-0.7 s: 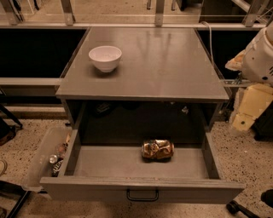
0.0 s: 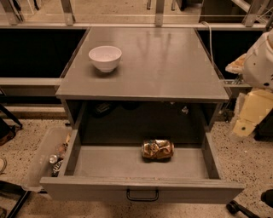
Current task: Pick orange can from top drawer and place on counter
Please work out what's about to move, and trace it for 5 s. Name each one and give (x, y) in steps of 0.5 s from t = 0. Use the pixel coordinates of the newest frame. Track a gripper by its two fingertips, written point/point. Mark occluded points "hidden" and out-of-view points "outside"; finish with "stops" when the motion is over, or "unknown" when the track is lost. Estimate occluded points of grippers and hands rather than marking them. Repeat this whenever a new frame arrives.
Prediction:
robot gripper: (235, 138)/(226, 69) (213, 161)/(205, 99) (192, 184)/(185, 129) (189, 181)/(183, 127) (180, 173)/(179, 119) (174, 169)/(176, 116) (168, 164)/(173, 113) (154, 168)/(158, 117) (144, 171)/(148, 121) (147, 165)/(153, 119) (150, 166)/(156, 121)

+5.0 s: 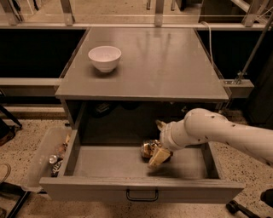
crumpled orange can: (158, 149) (158, 149) (158, 148) (157, 147) (158, 138) (155, 110) (151, 87) (148, 68) (144, 49) (147, 60) (152, 66)
robot gripper: (150, 166)/(156, 121) (150, 164)/(156, 125) (150, 159)/(155, 130) (149, 154)/(154, 133) (151, 146)/(154, 126) (147, 117)/(149, 97) (143, 95)/(146, 75) (140, 75)/(143, 56) (136, 56)/(139, 38) (139, 67)/(144, 49) (145, 73)/(148, 56)

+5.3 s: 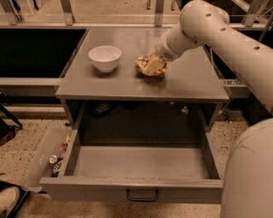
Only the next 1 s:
robot gripper: (144, 72)/(147, 55) (144, 72)/(150, 49) (143, 78)/(155, 40)

